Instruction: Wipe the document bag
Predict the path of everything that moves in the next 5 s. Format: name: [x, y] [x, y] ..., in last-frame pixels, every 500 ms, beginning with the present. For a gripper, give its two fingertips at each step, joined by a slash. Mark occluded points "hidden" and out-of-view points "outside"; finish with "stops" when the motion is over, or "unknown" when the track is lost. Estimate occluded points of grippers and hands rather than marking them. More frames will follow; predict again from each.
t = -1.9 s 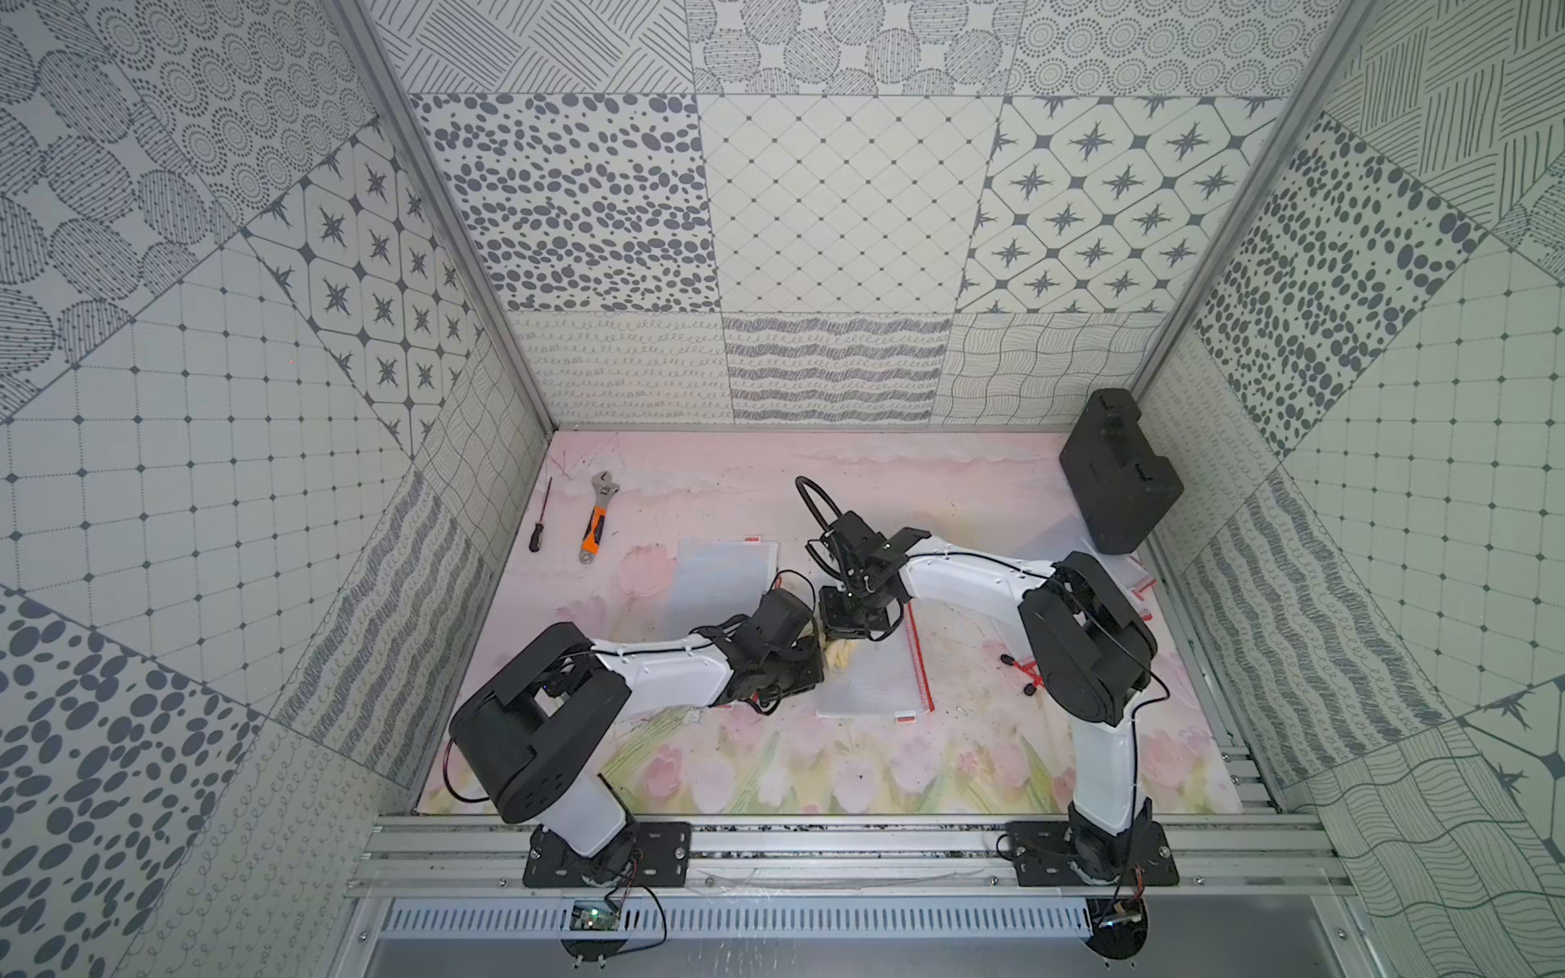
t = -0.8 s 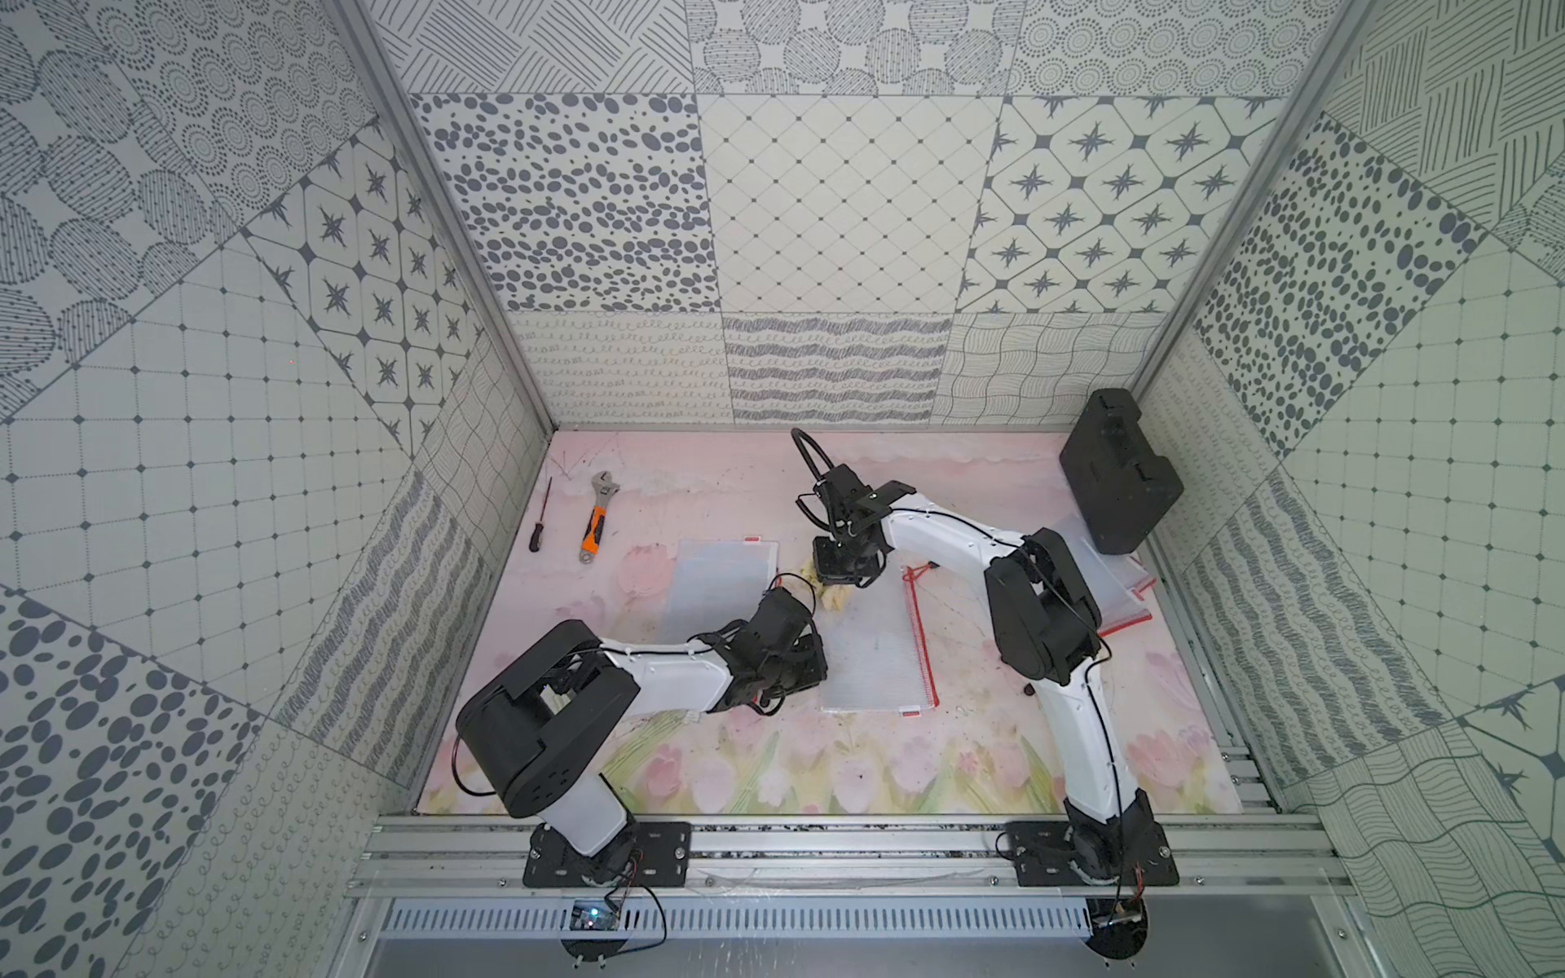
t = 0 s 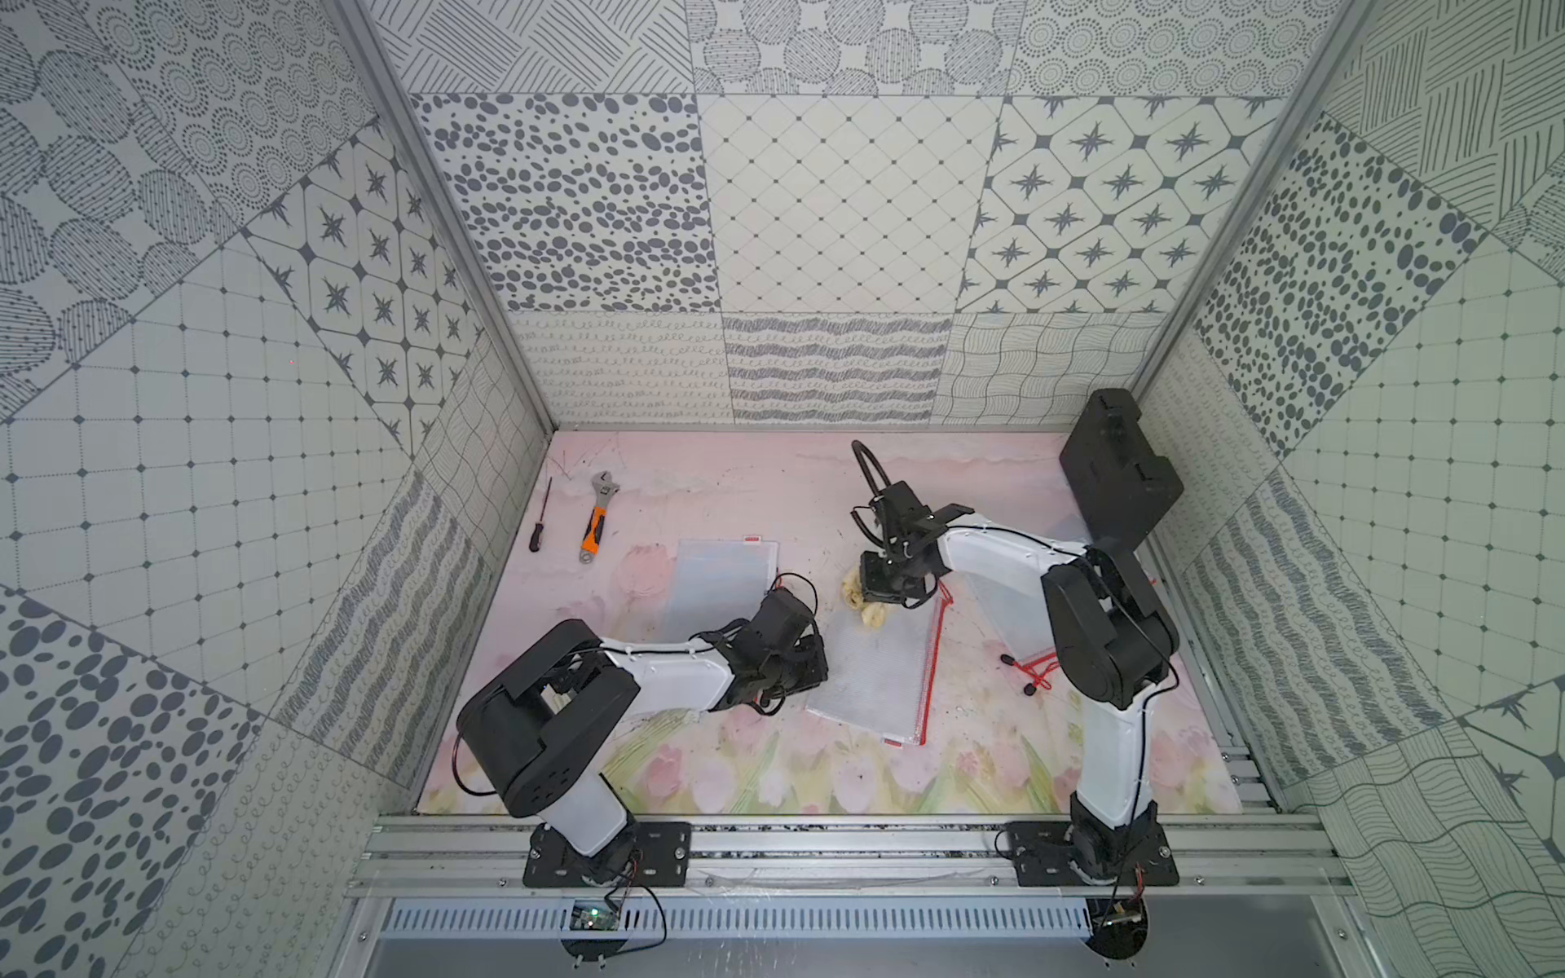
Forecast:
yellow cloth: [866, 597] [859, 606] [853, 615] [872, 621] [892, 629] [838, 646] [843, 648] [919, 641] [854, 654] [883, 660] [904, 663]
document bag with red zipper: [880, 655] [876, 653] [871, 652] [868, 651] [867, 650] [866, 645] [868, 645] [870, 648] [884, 632] [875, 622] [844, 623]
robot's right gripper: [867, 598]/[872, 599] [840, 614]/[845, 614] [919, 611]/[924, 612] [827, 628]/[832, 629] [894, 630]/[899, 631] [871, 639]/[876, 640] [844, 645]/[849, 645] [924, 642]/[928, 644] [838, 650]/[843, 651] [925, 660]/[930, 662] [851, 669]/[856, 670]

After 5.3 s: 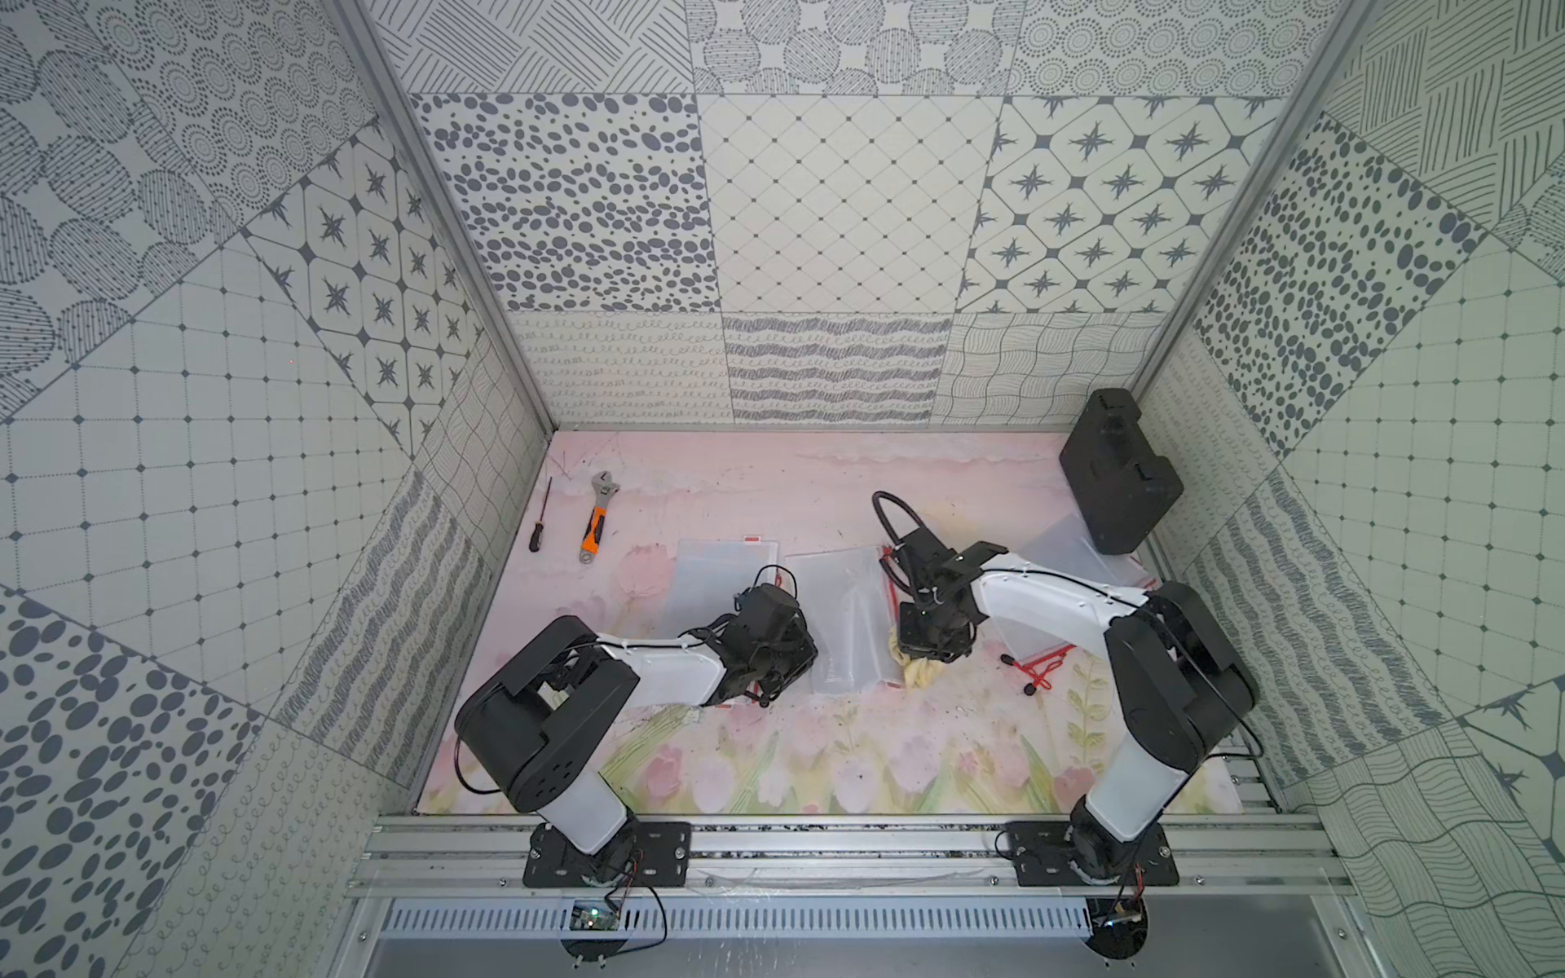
yellow cloth: [917, 660] [861, 676] [903, 675] [876, 676] [860, 678] [896, 666] [897, 621] [882, 600] [858, 592] [868, 586] [912, 526]
robot's right gripper: [909, 655]/[914, 656] [838, 668]/[844, 668] [874, 680]/[879, 681] [869, 663]/[875, 663] [867, 690]/[872, 692] [854, 660]/[859, 661] [892, 625]/[897, 627] [818, 613]/[823, 613] [886, 586]/[891, 587] [862, 586]/[867, 587] [906, 529]/[911, 531]

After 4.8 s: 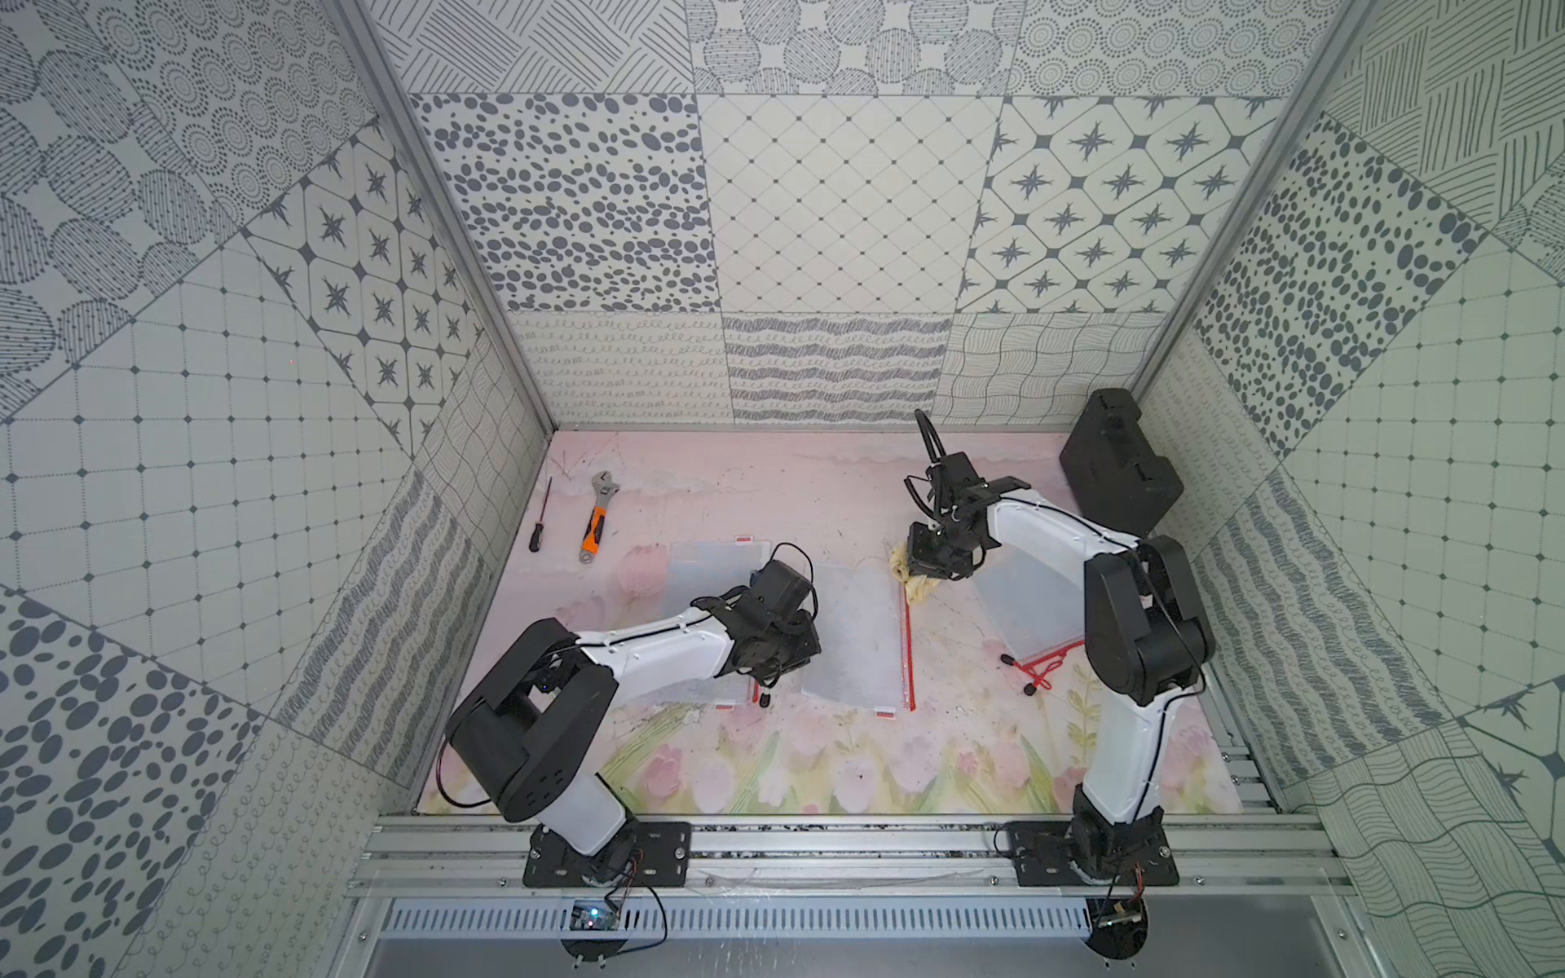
yellow cloth: [915, 567] [1007, 507] [1091, 509] [1124, 535] [1110, 553] [1048, 548] [1013, 545] [1005, 551] stops
document bag with red zipper: [851, 636] [850, 593] [914, 584] [1010, 603] [1049, 611] stops
document bag with white zipper: [712, 616] [712, 616] [712, 616] [712, 616] [712, 616] [712, 616] [712, 616] [712, 616] [725, 603] [757, 570] [825, 562]
robot's left gripper: [809, 651]/[809, 650] [834, 574]/[834, 574] [973, 546]/[973, 546] [1026, 585]/[1026, 585] [944, 539]/[987, 552] [752, 546]/[790, 556] [731, 618]/[766, 625] [754, 632]/[783, 639] [756, 639]/[765, 642] [785, 609]/[785, 609] [883, 556]/[883, 556]
robot's right gripper: [908, 571]/[913, 572] [1000, 471]/[1005, 473] [1094, 523]/[1100, 525] [1132, 544]/[1139, 546] [1097, 553]/[1104, 555] [1033, 547]/[1039, 549] [1006, 548]/[1011, 550] [1000, 555]/[1005, 557] stops

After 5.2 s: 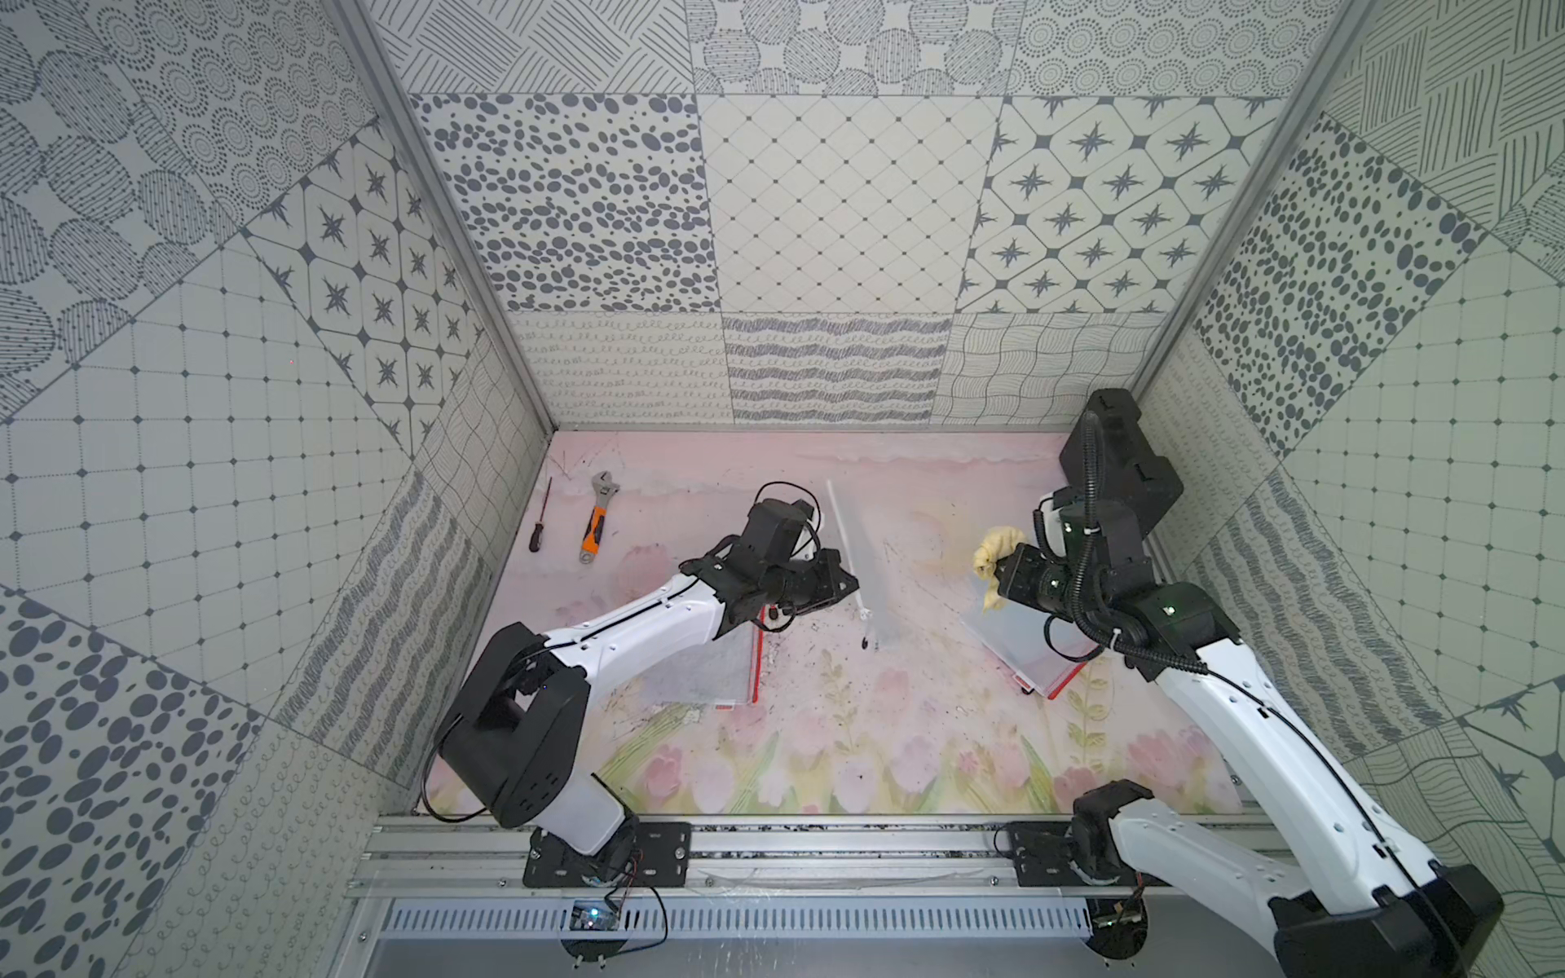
yellow cloth: [998, 562] [949, 602] [916, 631] [910, 639] [906, 642] [904, 643] [893, 643] [870, 643] [846, 643] [826, 575] [824, 611]
document bag with white zipper: [861, 565] [868, 598] [876, 619] [880, 619] [882, 620] [886, 619] [887, 619] [885, 628] [883, 636] [878, 626] [878, 643]
robot's left gripper: [858, 585]/[858, 584] [803, 647]/[828, 637] [790, 655]/[828, 641] [819, 629]/[849, 618] [830, 628]/[854, 617] [845, 634]/[862, 622] [844, 627]/[850, 623] [834, 644]/[834, 644] [834, 657]/[834, 656] [833, 658]/[834, 658] [828, 675]/[829, 675]
robot's right gripper: [995, 565]/[1000, 568] [936, 606]/[941, 607] [913, 626]/[918, 627] [907, 641]/[912, 642] [901, 642]/[906, 644] [899, 645]/[903, 646] [897, 645]/[901, 646] [882, 643]/[887, 644] [839, 641]/[844, 642] [818, 569]/[822, 570] [808, 613]/[813, 613]

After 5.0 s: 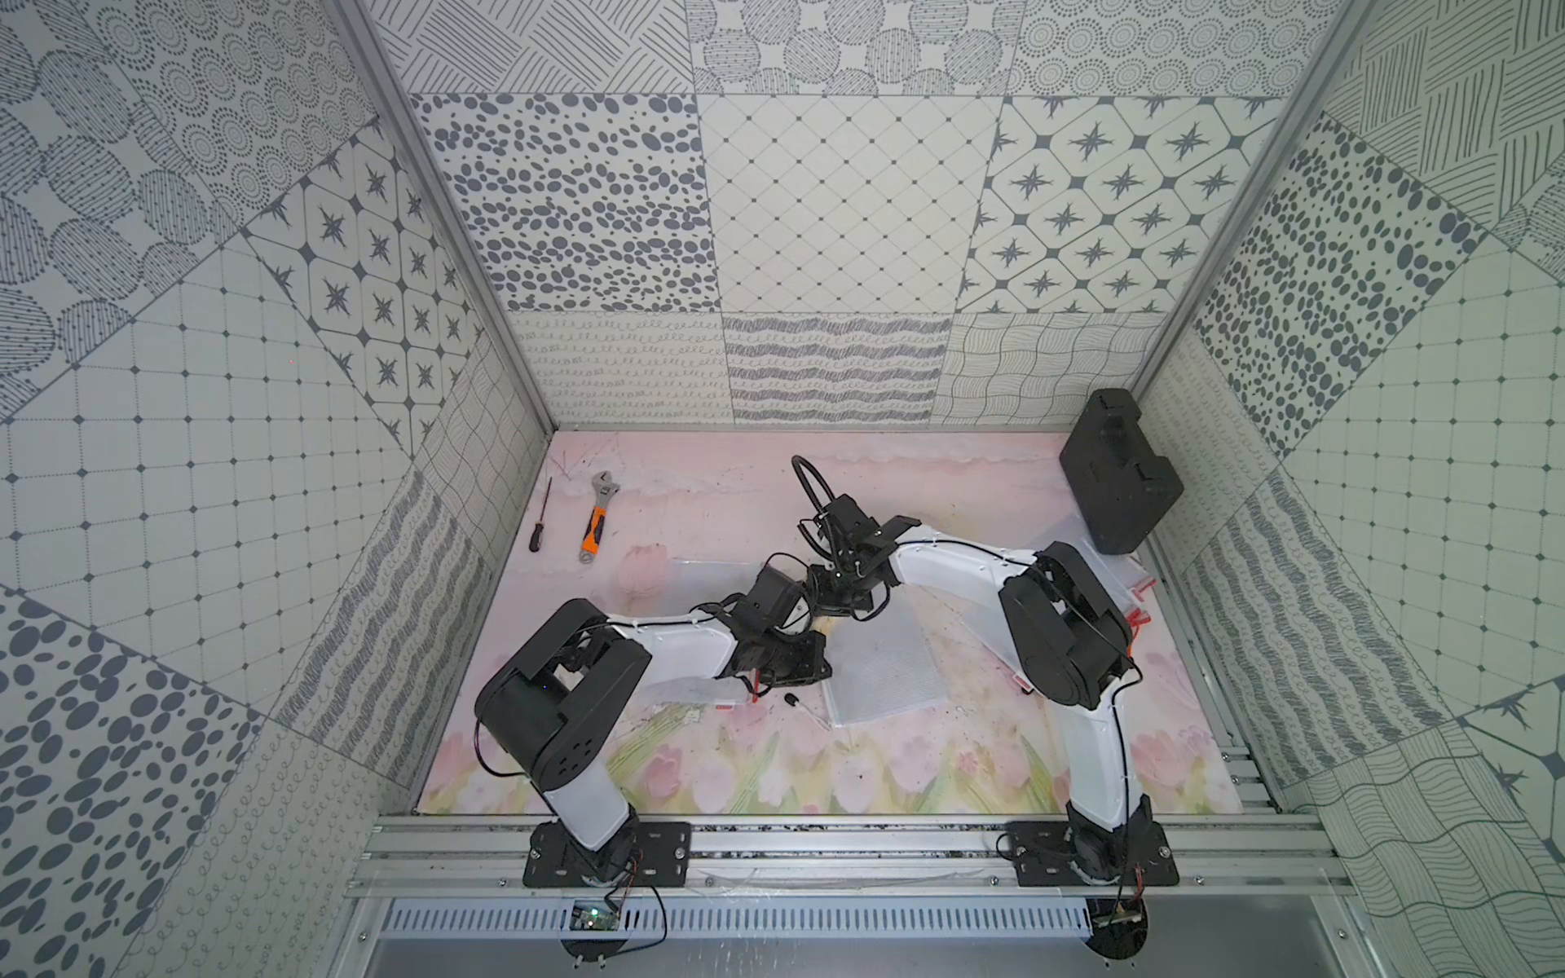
yellow cloth: [824, 611] [826, 590] [880, 609] [868, 618] [867, 623] [884, 622] [900, 621] [868, 631] [866, 638] [886, 645] [895, 655]
document bag with white zipper: [878, 643] [870, 653] [871, 682] [874, 676] [875, 671] stops
robot's right gripper: [808, 613]/[813, 613] [819, 586]/[823, 587] [882, 611]/[887, 613] [858, 615]/[863, 616] [920, 630]/[925, 632] [850, 634]/[855, 635] [900, 627]/[905, 629] [829, 637]/[834, 638] [916, 627]/[921, 629] [837, 644]/[842, 645] [894, 656]/[899, 657]

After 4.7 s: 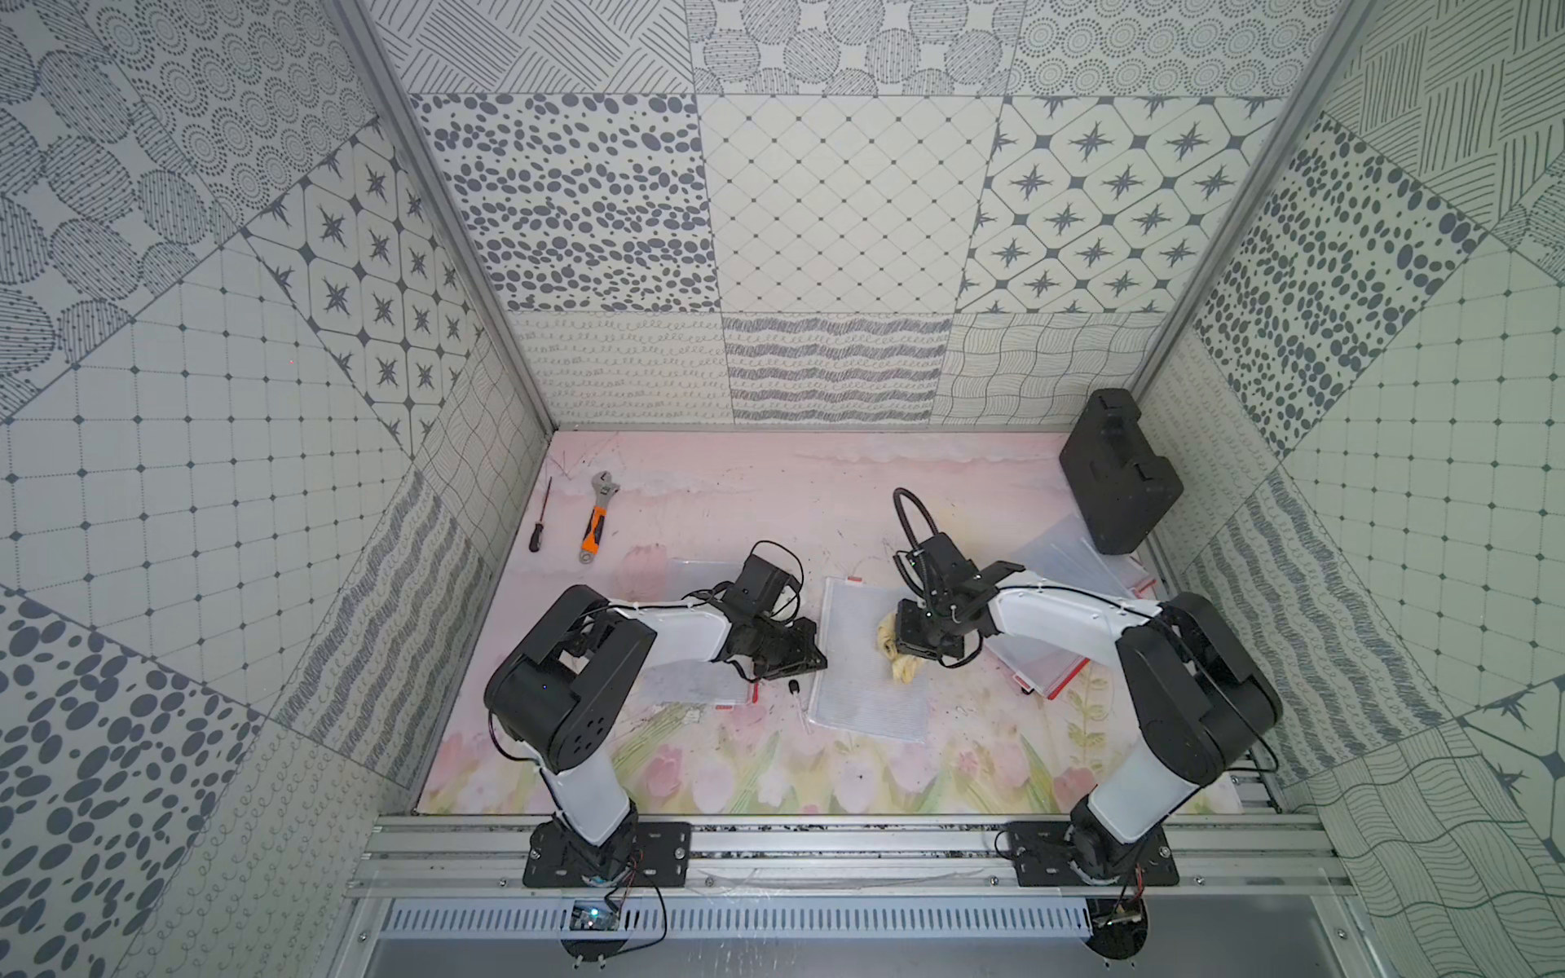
yellow cloth: [900, 648] [907, 655] [936, 655] [826, 663] [912, 665] [849, 677] [880, 674] [867, 688] [901, 687] [902, 684] [961, 687]
document bag with white zipper: [873, 660] [871, 656] [866, 645] [863, 643] [866, 638] [873, 631] [871, 630] [866, 626] [864, 622] [809, 613] [694, 597]
robot's left gripper: [822, 666]/[823, 666] [821, 662]/[821, 662] [816, 656]/[816, 656] [815, 654]/[815, 654] [817, 652]/[817, 652] [818, 649]/[819, 649] [819, 646]/[819, 646] [818, 645]/[818, 644] [813, 642]/[813, 642] [801, 641]/[801, 641] [690, 555]/[690, 554]
robot's right gripper: [897, 648]/[902, 650] [840, 656]/[845, 656] [931, 657]/[936, 659] [820, 662]/[826, 662] [907, 666]/[913, 667] [850, 675]/[855, 676] [848, 675]/[853, 676] [904, 682]/[909, 684] [842, 680]/[847, 680] [946, 690]/[951, 692] [955, 689]/[960, 691]

